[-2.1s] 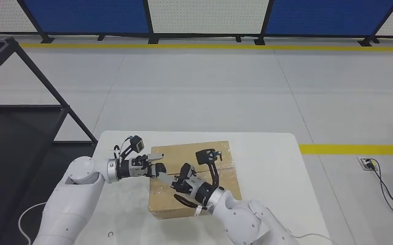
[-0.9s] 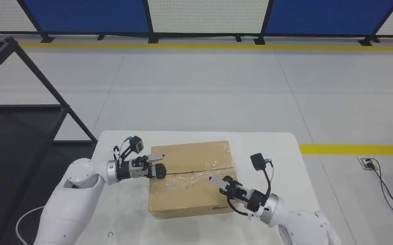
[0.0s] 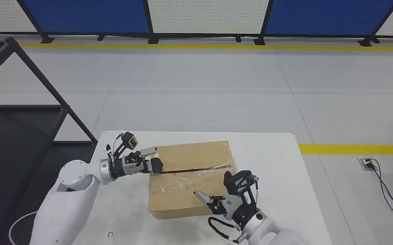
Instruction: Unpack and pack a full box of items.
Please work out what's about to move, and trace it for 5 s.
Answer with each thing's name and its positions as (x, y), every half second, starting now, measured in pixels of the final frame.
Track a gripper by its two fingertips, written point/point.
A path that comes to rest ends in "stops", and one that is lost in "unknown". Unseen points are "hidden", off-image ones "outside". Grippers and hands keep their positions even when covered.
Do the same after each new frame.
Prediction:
robot's right gripper: (193, 194)/(227, 174) (195, 193)/(229, 180) (190, 198)/(222, 188) (192, 183)/(220, 186) (200, 170)/(222, 184) (200, 166)/(210, 194) (202, 160)/(209, 190) (202, 153)/(204, 184) (205, 150)/(207, 179) (207, 157)/(212, 179) (208, 165)/(209, 172)

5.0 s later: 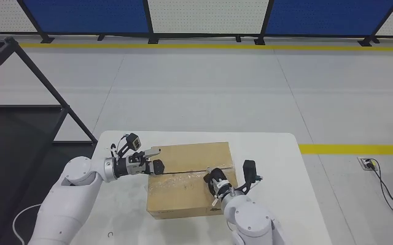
robot's right gripper: (208, 165)/(209, 172) (209, 161)/(211, 171) (206, 150)/(211, 179) (181, 177)/(213, 164) (175, 185)/(212, 160) (177, 199)/(199, 159) (183, 194)/(203, 156) (203, 182)/(207, 147) (203, 186)/(206, 151) (207, 188)/(206, 156) (206, 185)/(204, 163)

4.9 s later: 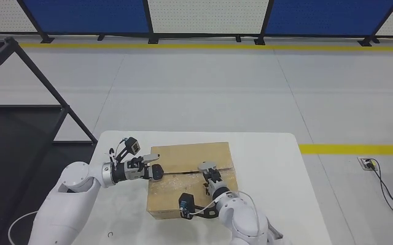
robot's right gripper: (206, 186)/(204, 161) (205, 184)/(202, 166) (203, 182)/(201, 170) (201, 177)/(200, 176) (206, 184)/(204, 170) (205, 183)/(204, 170) (206, 181)/(204, 171) (205, 181)/(204, 172) (205, 186)/(203, 172) (205, 178)/(204, 177) (201, 173)/(201, 173)

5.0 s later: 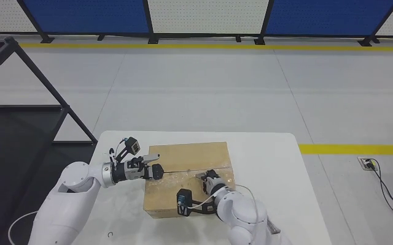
clear packing tape strip: (189, 175) (189, 171) (188, 169) (188, 167) (188, 167) stops
robot's left gripper: (162, 172)/(157, 154) (162, 172)/(157, 154) (163, 173)/(158, 154) (166, 178)/(160, 158) (165, 182)/(152, 160) (165, 171)/(153, 153) (164, 170)/(156, 158) (163, 170)/(156, 160) (158, 165)/(158, 164) (148, 160)/(148, 160) (141, 160)/(141, 159)
robot's right gripper: (201, 173)/(201, 173) (202, 169)/(202, 168) (204, 161)/(204, 161) (210, 155)/(210, 154) (212, 151)/(213, 151) (212, 153)/(213, 153) (213, 153)/(213, 153) (214, 152)/(214, 152) (213, 154)/(214, 153) (210, 172)/(239, 142) (215, 176)/(246, 144)

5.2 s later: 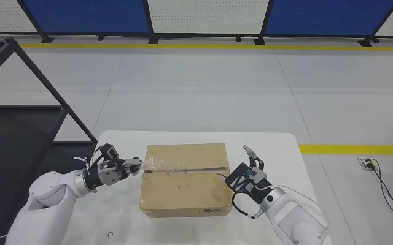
robot's left gripper: (142, 161)/(142, 161) (146, 165)/(146, 165) (144, 165)/(144, 165) (144, 167)/(144, 166) (143, 166)/(143, 166) (144, 166)/(144, 166) (144, 166)/(144, 166) (145, 167)/(145, 165) (139, 174)/(130, 147) (150, 168)/(132, 142) (152, 173)/(139, 145)
robot's right gripper: (216, 177)/(246, 145) (212, 178)/(240, 145) (203, 178)/(229, 144) (202, 178)/(227, 144) (197, 168)/(211, 150) (194, 162)/(194, 162) (191, 163)/(191, 163) (191, 167)/(191, 167) stops

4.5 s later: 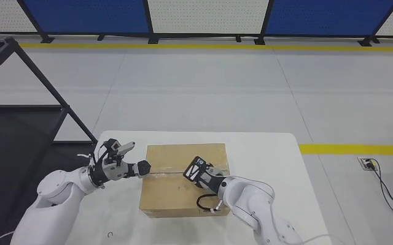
brown cardboard box: (186, 181) (186, 181) (186, 181) (186, 181) (186, 181) (190, 182) (197, 184) stops
clear packing tape strip: (185, 171) (185, 171) (185, 171) (185, 171) (186, 171) (189, 172) (194, 175) stops
robot's left gripper: (150, 168)/(132, 142) (152, 173)/(139, 145) (149, 172)/(135, 145) (149, 171)/(135, 145) (150, 171)/(137, 144) (153, 171)/(141, 143) (154, 171)/(143, 144) (155, 172)/(145, 144) (156, 166)/(142, 140) (158, 166)/(144, 139) (157, 164)/(140, 138)
robot's right gripper: (190, 168)/(190, 167) (189, 167)/(190, 166) (170, 167)/(170, 166) (168, 170)/(169, 169) (189, 167)/(189, 167) (213, 165)/(214, 164) (229, 160)/(229, 160) (227, 159)/(228, 159) (217, 166)/(235, 158) (209, 155)/(210, 155) (202, 160)/(202, 160)

